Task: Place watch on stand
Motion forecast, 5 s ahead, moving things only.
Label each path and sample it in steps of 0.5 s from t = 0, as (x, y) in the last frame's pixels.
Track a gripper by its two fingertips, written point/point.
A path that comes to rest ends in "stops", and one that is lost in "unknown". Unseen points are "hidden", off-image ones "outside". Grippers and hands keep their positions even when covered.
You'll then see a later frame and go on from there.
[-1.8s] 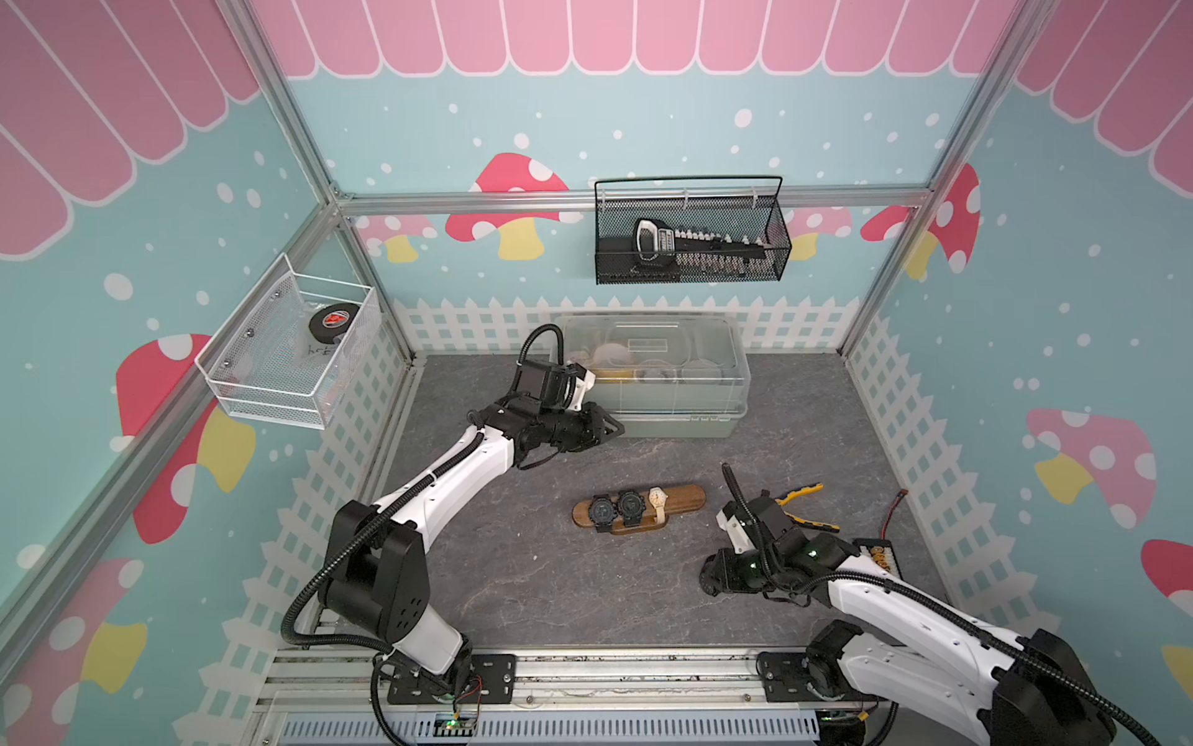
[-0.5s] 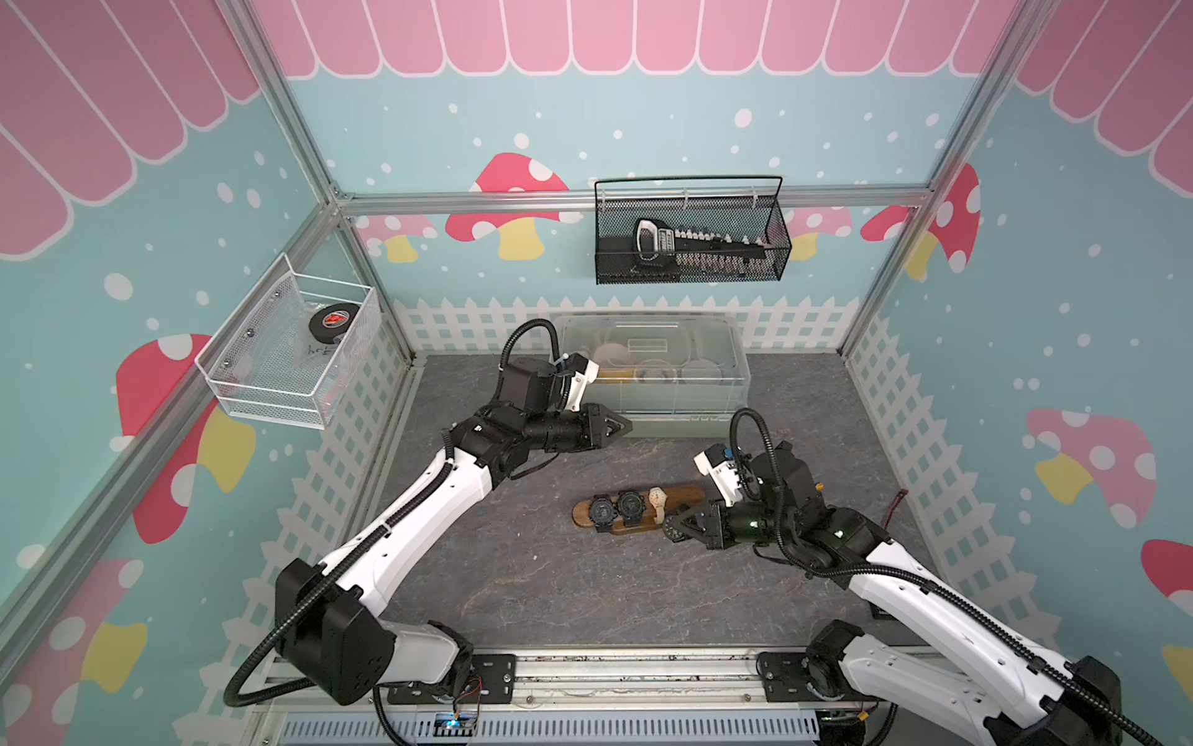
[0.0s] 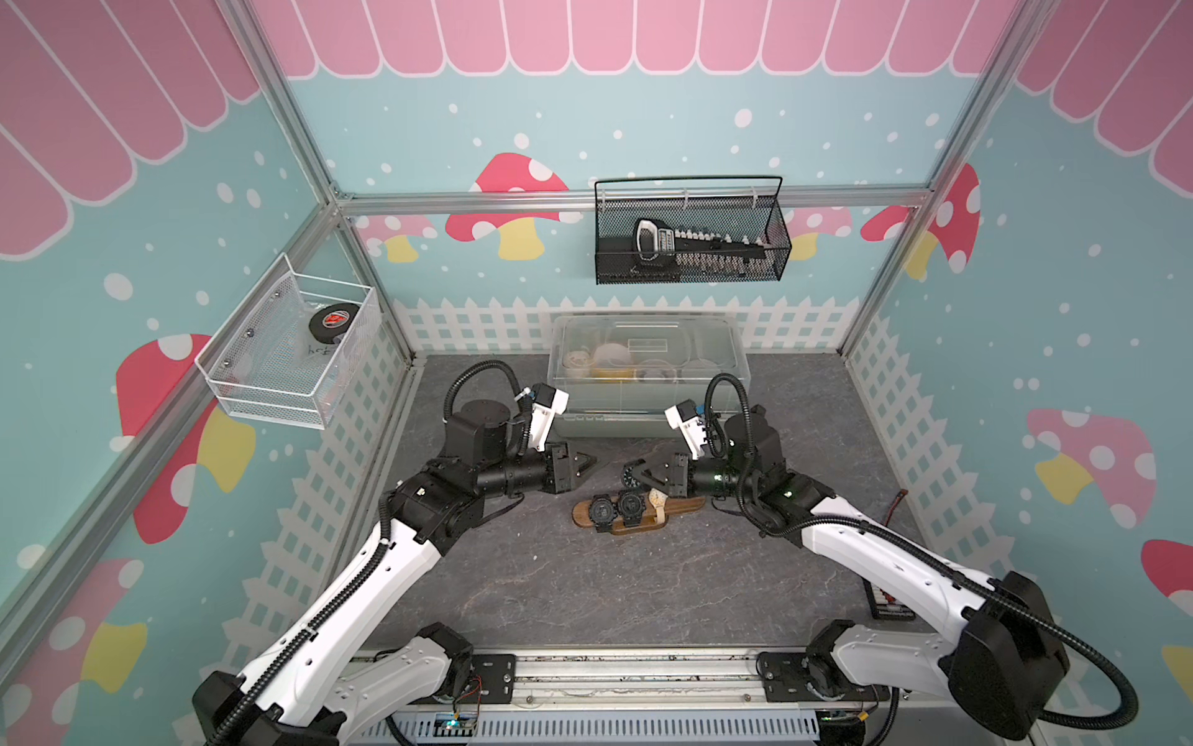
black wristwatch: (634, 474) (617, 449) (615, 446) (615, 441) (617, 435) (628, 437) (644, 442) (647, 444) (651, 442) (665, 435) (677, 427)
robot's left gripper: (597, 459)/(608, 460) (606, 468)/(617, 469) (614, 447)/(623, 448) (617, 441)/(619, 441) (614, 435)/(615, 436) (627, 432)/(628, 432) (643, 443)/(643, 443) (647, 443)/(647, 443) (648, 441)/(650, 440) (602, 423)/(613, 425) (628, 449)/(648, 455)
robot's right gripper: (633, 471)/(634, 471) (618, 441)/(618, 441) (617, 439)/(617, 439) (622, 433)/(622, 433) (642, 421)/(643, 422) (644, 439)/(648, 436) (638, 431)/(641, 426) (630, 435)/(631, 431) (632, 433)/(632, 432) (657, 420)/(658, 419) (679, 412)/(680, 412)

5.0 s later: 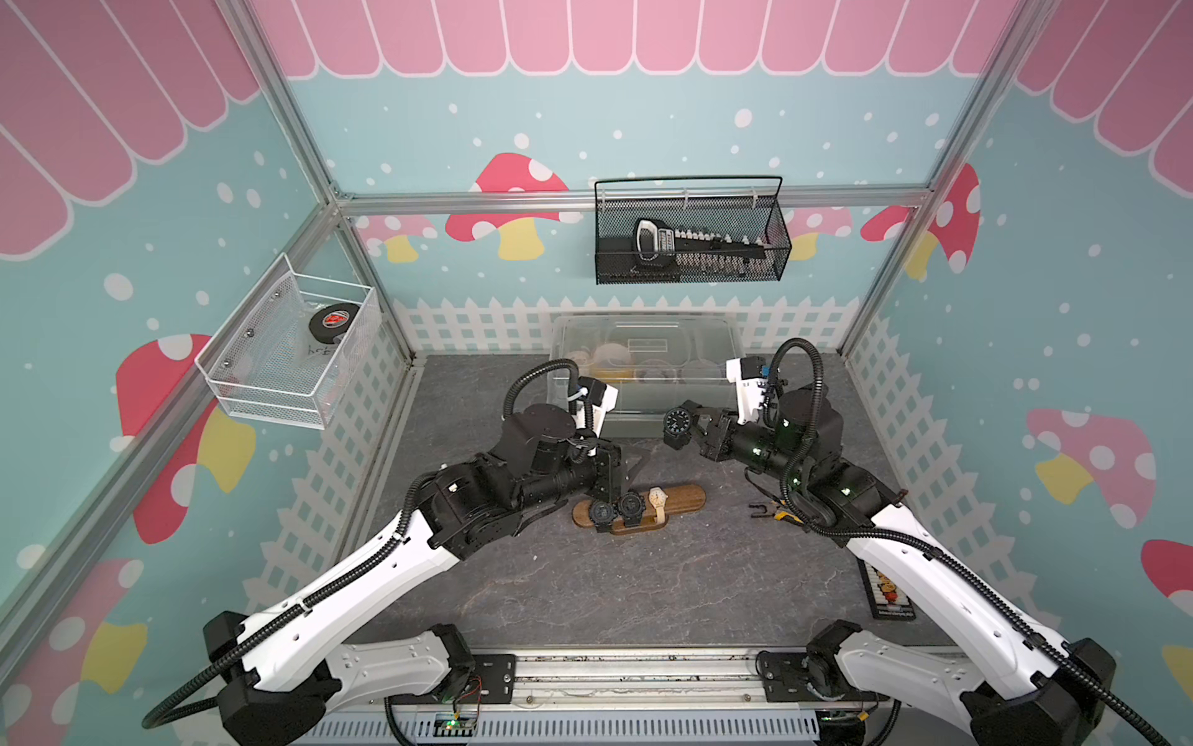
black wristwatch: (677, 427) (675, 425) (673, 423) (673, 421) (673, 417) (657, 415) (635, 422) (631, 436) (636, 437) (647, 432) (659, 434)
robot's left gripper: (628, 449)/(648, 455) (654, 445)/(676, 455) (660, 433)/(676, 439) (658, 433)/(671, 439) (653, 427)/(656, 429) (641, 421)/(643, 421) (623, 426)/(625, 426) (620, 434)/(622, 434) (622, 439)/(624, 440) (601, 428)/(628, 444) (567, 408)/(590, 410)
robot's right gripper: (679, 412)/(680, 412) (676, 413)/(677, 413) (671, 417)/(672, 417) (674, 412)/(675, 412) (670, 413)/(671, 413) (661, 420)/(665, 419) (655, 432)/(664, 426) (636, 436)/(639, 429) (628, 436)/(628, 435) (636, 432)/(636, 432) (649, 443)/(650, 442)

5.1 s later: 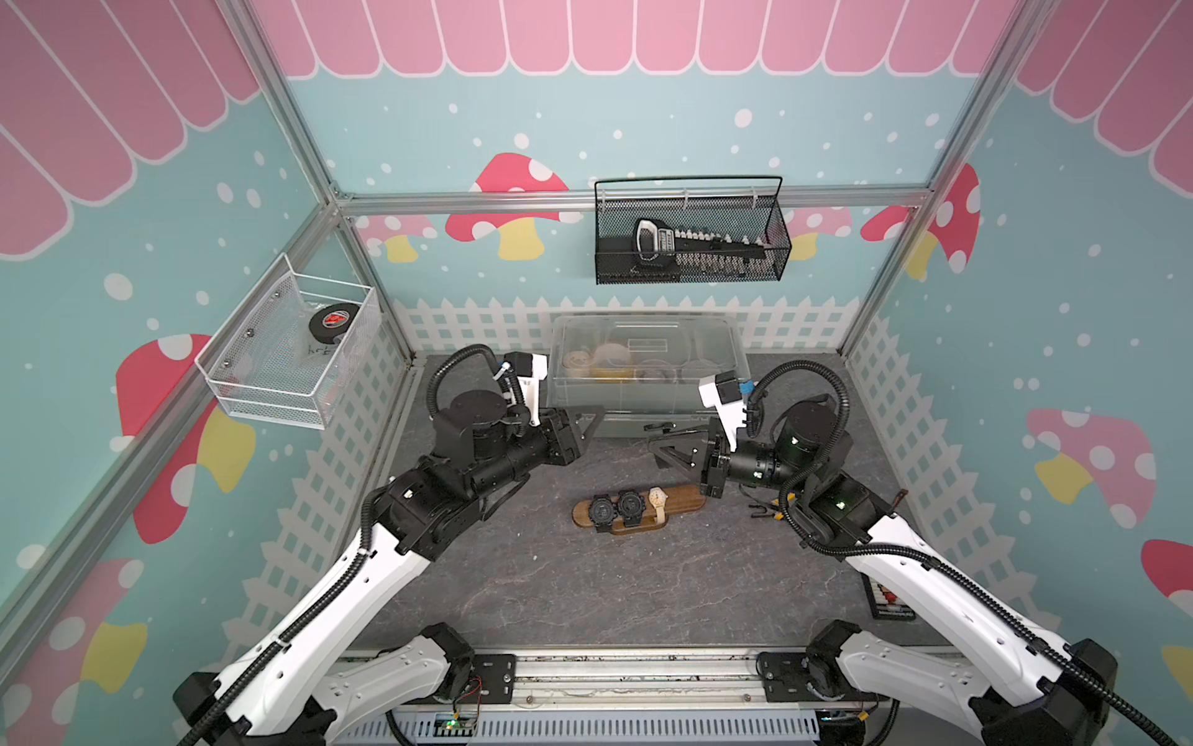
black wristwatch: (662, 435) (665, 435) (659, 438) (652, 439) (645, 441) (636, 442) (622, 438) (613, 433) (613, 431) (615, 431) (646, 449)
robot's left gripper: (583, 412)/(603, 412) (642, 435)/(651, 426) (650, 432)/(655, 420) (649, 429)/(653, 417) (644, 436)/(649, 425) (640, 426)/(640, 425) (628, 421)/(629, 420) (616, 415)/(617, 414) (621, 414)/(622, 414) (623, 413)/(627, 412) (590, 422)/(605, 418)
robot's right gripper: (649, 444)/(650, 443) (649, 446)/(650, 445) (645, 450)/(645, 449) (637, 455)/(637, 454) (625, 465)/(625, 464) (630, 459)/(630, 457) (638, 461)/(636, 453) (629, 442)/(627, 436) (629, 430)/(625, 427) (626, 427)/(625, 426) (654, 427)/(654, 427)

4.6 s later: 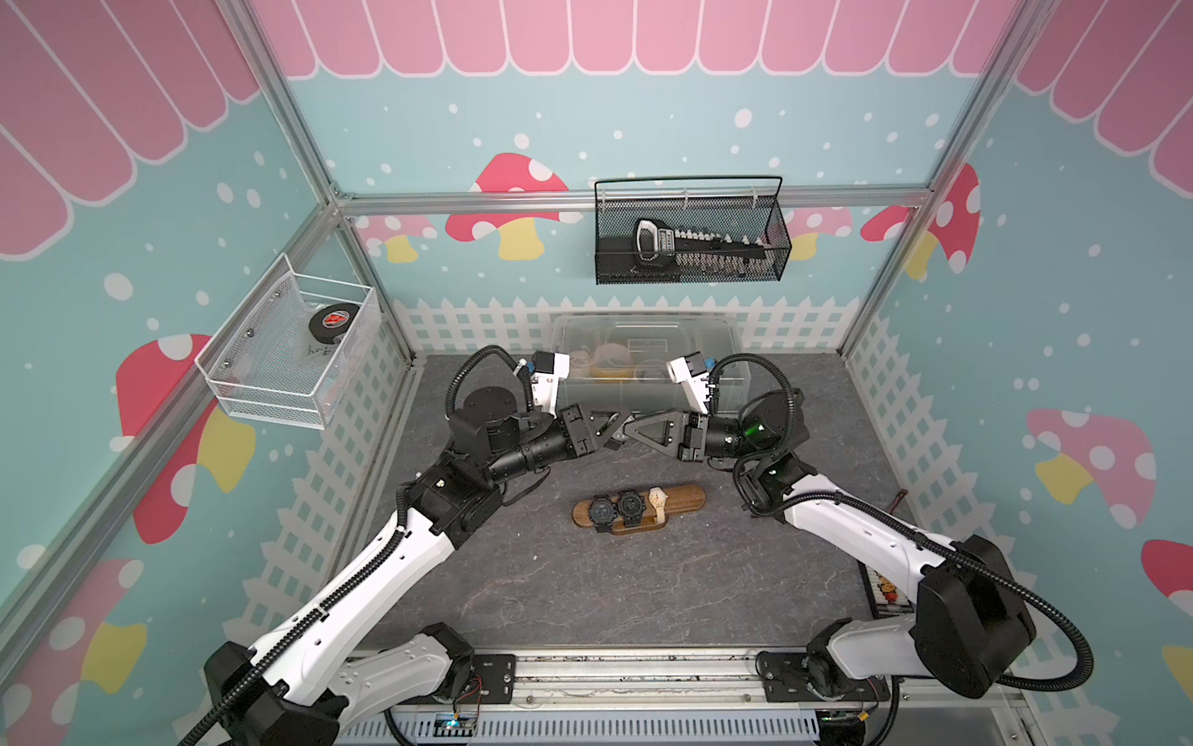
black wristwatch: (615, 431) (653, 454) (691, 477) (704, 486) (710, 492) (703, 497) (693, 500) (682, 502) stops
robot's left gripper: (619, 415)/(629, 412) (583, 424)/(599, 420) (573, 440)/(590, 435) (575, 446)/(592, 440) stops
robot's right gripper: (626, 427)/(625, 427) (660, 436)/(660, 436) (699, 471)/(699, 472) (708, 478)/(709, 479) (709, 486)/(709, 487) (703, 491)/(704, 491) (690, 499)/(691, 499) (678, 508)/(679, 508) (674, 499)/(674, 499) stops

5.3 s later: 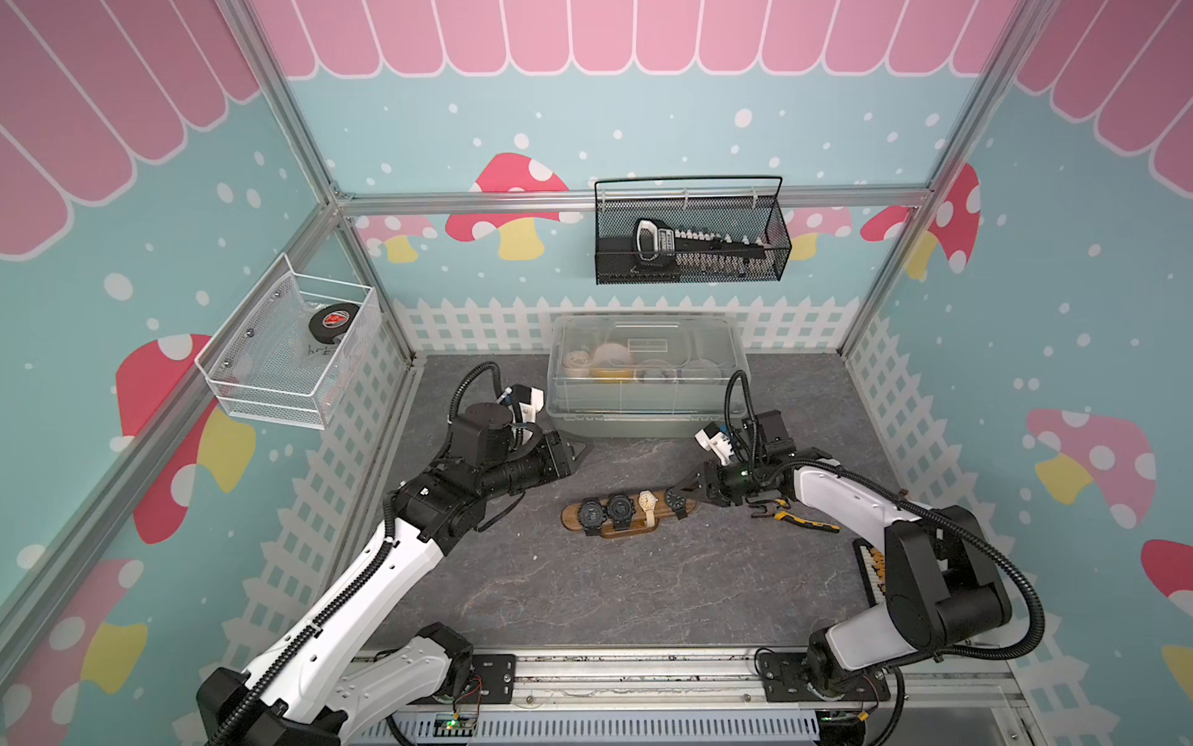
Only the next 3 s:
robot's left gripper: (575, 450)/(592, 444) (574, 451)/(591, 445) (543, 444)/(584, 435) (497, 427)/(549, 423) (443, 449)/(493, 442) stops
robot's right gripper: (674, 490)/(683, 494) (676, 485)/(685, 489) (684, 456)/(719, 458) (727, 432)/(776, 429) (758, 452)/(808, 445) (770, 452)/(818, 452) (779, 453)/(827, 457)

